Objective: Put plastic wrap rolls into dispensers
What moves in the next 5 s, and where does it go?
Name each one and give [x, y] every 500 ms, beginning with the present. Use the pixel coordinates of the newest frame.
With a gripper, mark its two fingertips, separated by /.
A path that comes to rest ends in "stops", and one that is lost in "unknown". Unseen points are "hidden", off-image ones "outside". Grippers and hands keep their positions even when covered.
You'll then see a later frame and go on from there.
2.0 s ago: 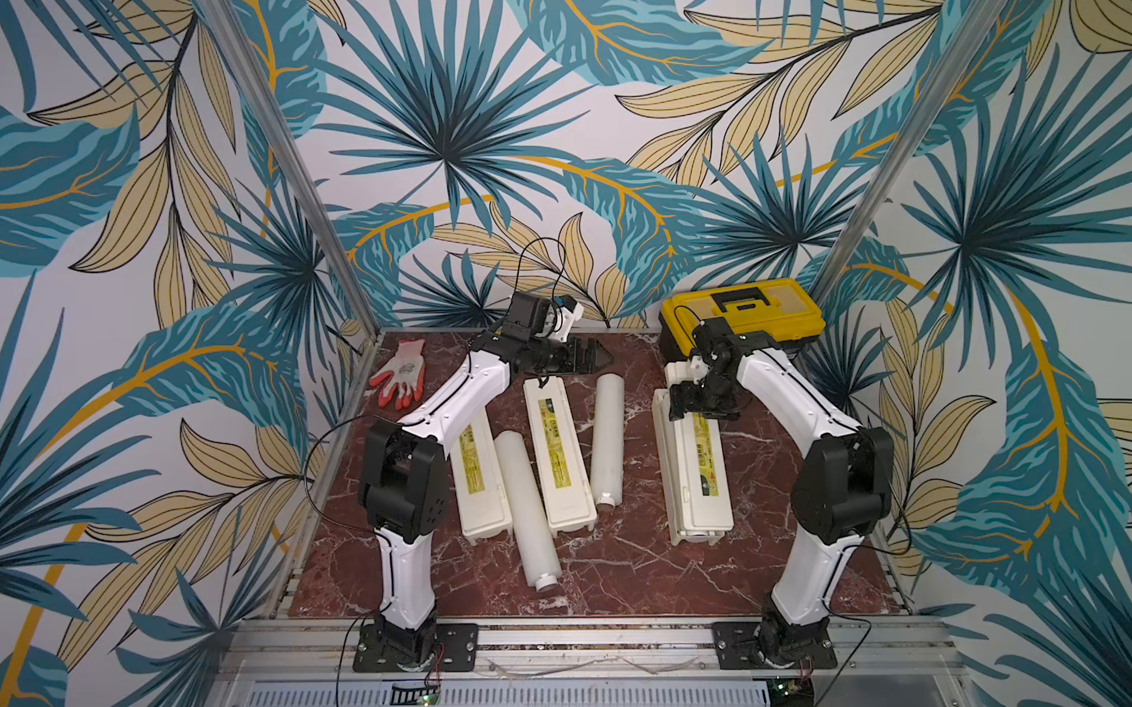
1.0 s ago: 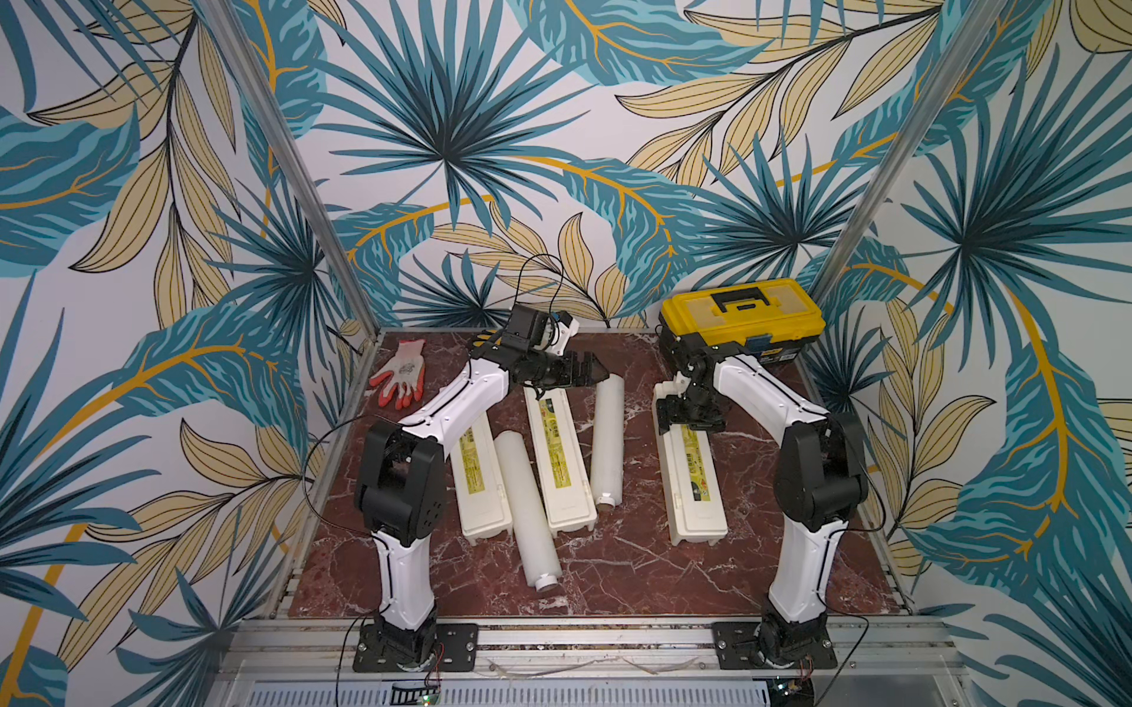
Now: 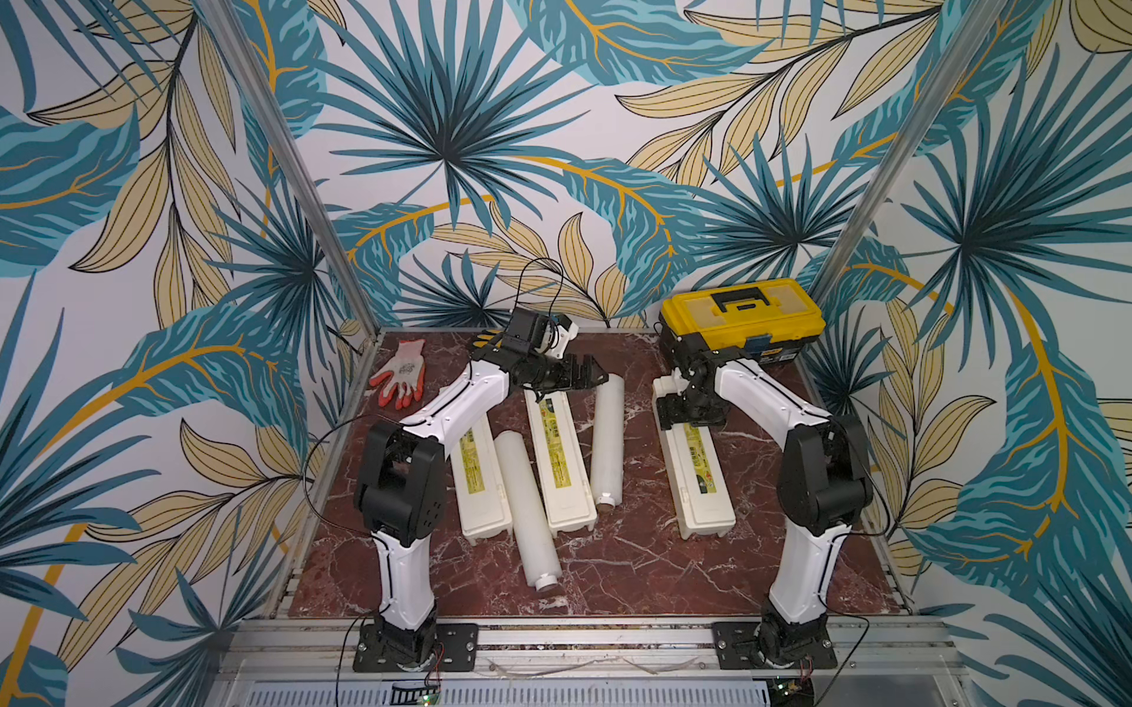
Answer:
robot's left gripper: [576, 381]/[607, 378] [575, 381]/[607, 378] [575, 382]/[607, 378] [574, 380]/[606, 376] [574, 380]/[607, 376] [576, 381]/[609, 378] [578, 382]/[611, 379] [580, 383]/[612, 380] [580, 383]/[612, 380] [582, 386]/[615, 383] [617, 411]/[650, 410]
robot's right gripper: [664, 427]/[702, 424] [667, 422]/[703, 419] [666, 424]/[703, 422] [666, 423]/[701, 423] [666, 424]/[701, 425] [664, 429]/[705, 430] [666, 426]/[708, 426] [666, 415]/[705, 414] [666, 411]/[706, 410] [670, 411]/[711, 410] [695, 415]/[739, 420]

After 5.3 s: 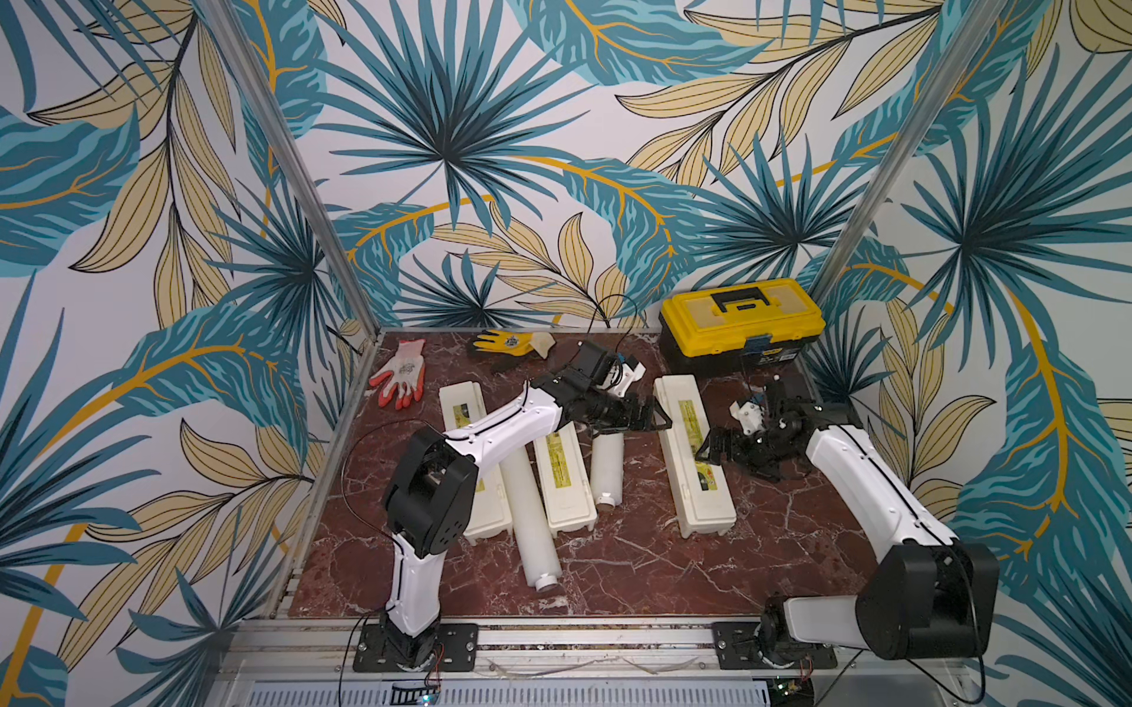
robot's left gripper: [637, 427]/[670, 424] [648, 463]/[677, 457] [652, 473]/[679, 469] [647, 483]/[671, 479] [644, 484]/[671, 479] [645, 485]/[671, 480] [644, 491]/[670, 486] [643, 488]/[671, 485] [640, 483]/[670, 480] [638, 472]/[669, 470] [638, 470]/[669, 469]
robot's right gripper: [698, 458]/[737, 472] [698, 484]/[736, 504] [693, 487]/[720, 507] [694, 486]/[713, 504] [694, 485]/[710, 501] [693, 482]/[710, 499] [693, 488]/[714, 509] [690, 473]/[710, 491] [693, 462]/[716, 478] [684, 448]/[703, 462] [682, 442]/[702, 456]

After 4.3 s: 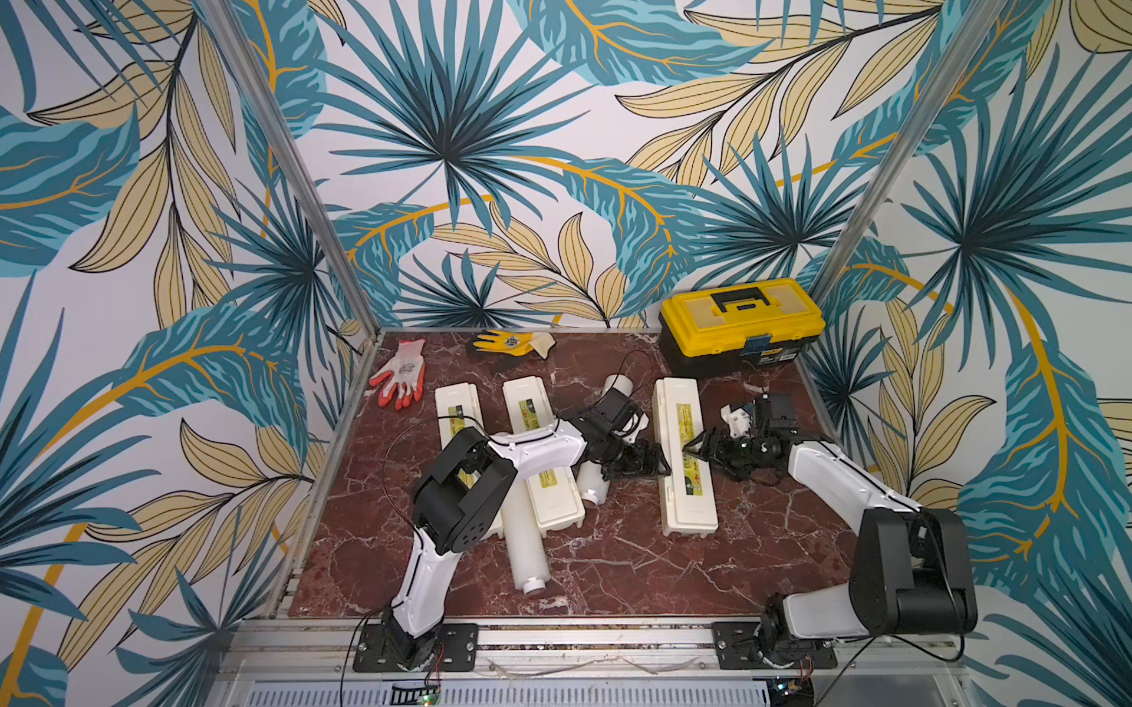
robot's left gripper: [639, 475]/[669, 472] [637, 469]/[668, 468] [640, 471]/[671, 468] [646, 472]/[675, 469] [634, 463]/[663, 459] [633, 461]/[662, 457] [633, 462]/[662, 457] [634, 462]/[662, 458] [634, 463]/[664, 460] [634, 439]/[667, 435] [646, 411]/[670, 405]
robot's right gripper: [686, 451]/[705, 465] [682, 442]/[701, 457] [683, 444]/[711, 461] [688, 478]/[723, 496] [677, 481]/[692, 494] [677, 480]/[694, 493] [684, 465]/[715, 480] [691, 413]/[718, 431] [688, 410]/[701, 421] [681, 413]/[694, 420] [673, 419]/[688, 426]

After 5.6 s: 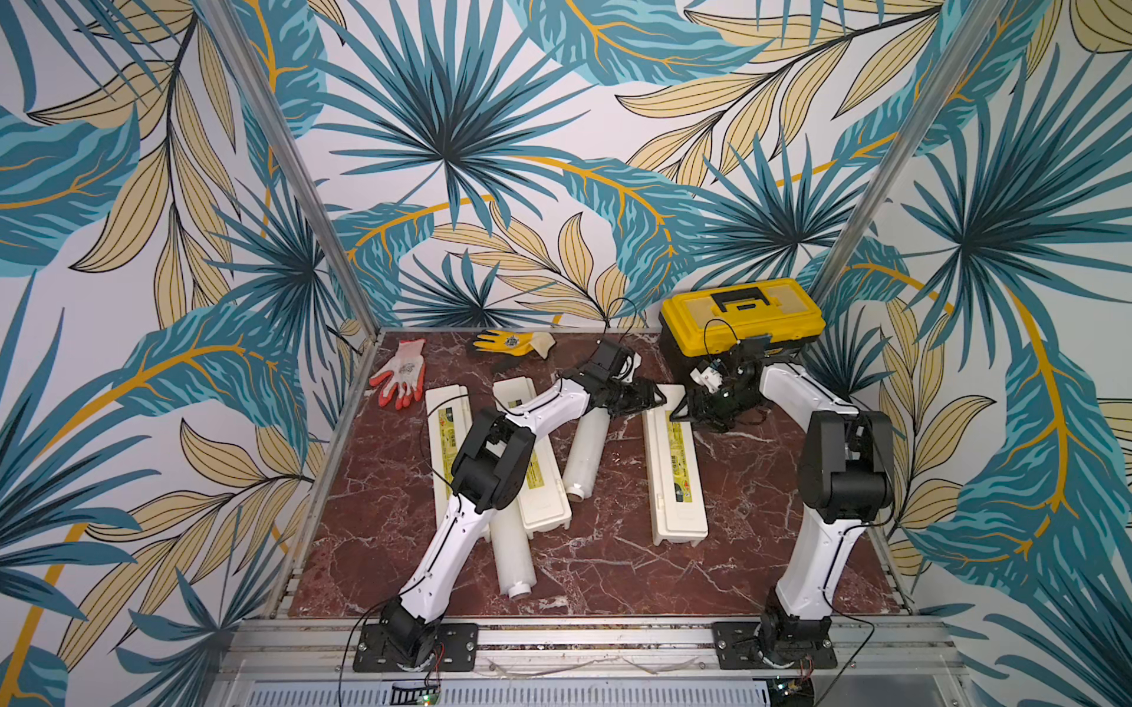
cream dispenser with yellow label: [674, 461] [674, 461] [674, 461] [667, 461] [665, 461] [665, 461] [654, 461] stops
robot's left gripper: [644, 409]/[666, 403] [638, 412]/[675, 411] [643, 433]/[683, 436] [639, 438]/[681, 442] [631, 439]/[675, 442] [641, 444]/[686, 446] [636, 451]/[680, 454] [631, 454]/[672, 461] [635, 455]/[670, 461] [635, 455]/[671, 457] [644, 455]/[678, 454]
robot's right gripper: [672, 421]/[691, 430] [702, 413]/[731, 427] [699, 445]/[728, 458] [686, 443]/[712, 456] [680, 442]/[703, 457] [699, 465]/[727, 482] [678, 490]/[701, 507] [687, 486]/[713, 504] [690, 484]/[717, 502] [681, 450]/[705, 463] [679, 432]/[698, 442]

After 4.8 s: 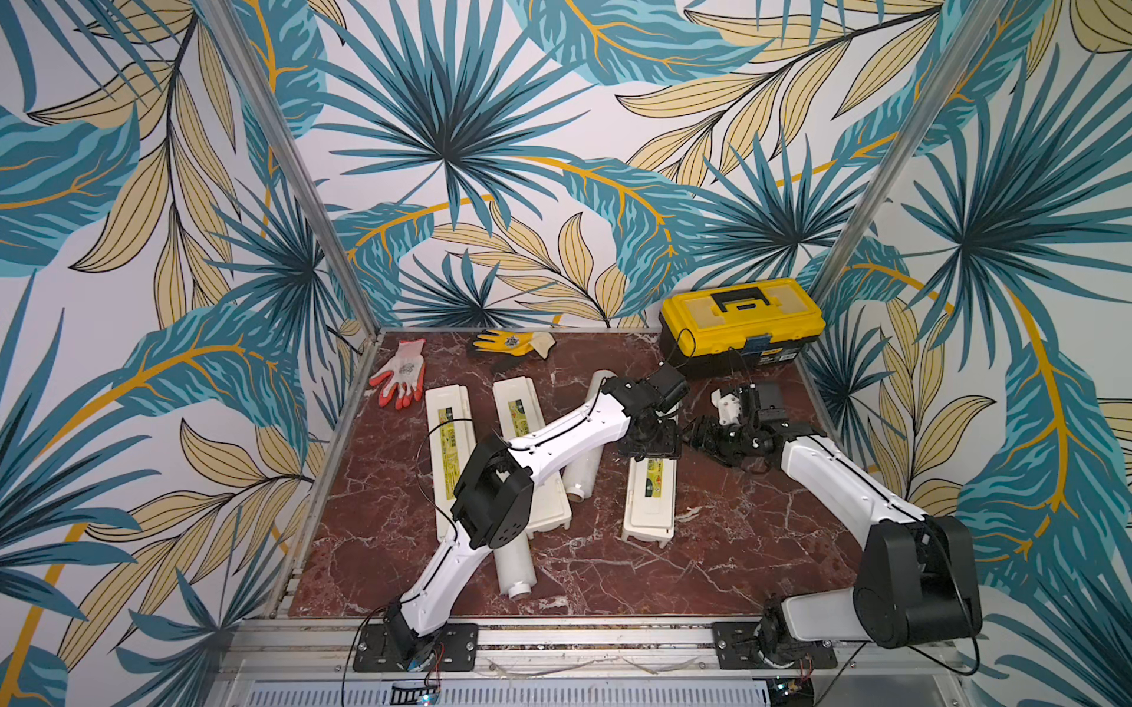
cream dispenser with yellow label: [654, 460] [658, 460] [658, 458] [654, 457] [644, 461] [660, 460] [688, 455] [711, 449] stops
robot's left gripper: [642, 454]/[676, 455] [647, 454]/[681, 453] [649, 454]/[684, 453] [625, 397]/[670, 399] [573, 382]/[618, 381] [554, 373]/[598, 371] [530, 377]/[571, 370] [504, 394]/[544, 381] [480, 390]/[519, 374] [444, 392]/[481, 370] [429, 398]/[466, 374]
robot's right gripper: [677, 437]/[697, 448] [693, 430]/[711, 441] [678, 430]/[692, 440] [651, 419]/[666, 428] [677, 428]/[701, 435] [675, 442]/[691, 446] [716, 435]/[724, 435] [744, 429]/[755, 429] [729, 397]/[770, 400] [565, 405]/[607, 400] [508, 410]/[549, 403]

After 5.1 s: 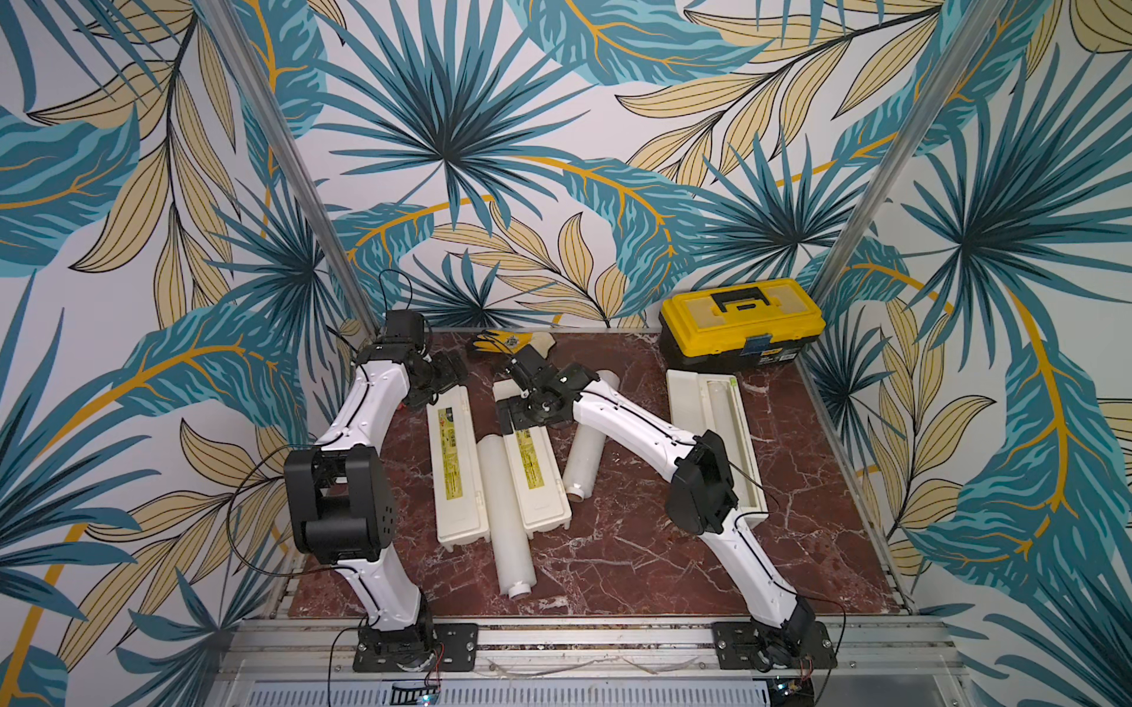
cream dispenser with yellow label: [531, 454] [536, 456] [580, 458] [601, 458] [606, 455] [608, 454] [608, 453] [617, 434] [613, 408] [605, 397] [598, 391]
white plastic wrap roll: [591, 435] [592, 435] [623, 438] [663, 442] hidden hidden hidden hidden hidden hidden hidden
robot's left gripper: [429, 398]/[465, 374] [433, 404]/[469, 380] [444, 404]/[480, 382] [463, 398]/[499, 379] [464, 400]/[499, 380] [468, 399]/[504, 380] [470, 399]/[506, 380] [501, 387]/[528, 368] [552, 360]/[568, 352] [580, 358]/[590, 355] [586, 354]/[593, 349]
robot's right gripper: [503, 421]/[545, 412] [514, 437]/[553, 424] [559, 443]/[596, 432] [581, 439]/[623, 429] [586, 433]/[628, 426] [584, 434]/[626, 425] [586, 436]/[623, 431] [598, 418]/[633, 419] [600, 388]/[624, 391] [594, 376]/[605, 379] [595, 372]/[604, 375]

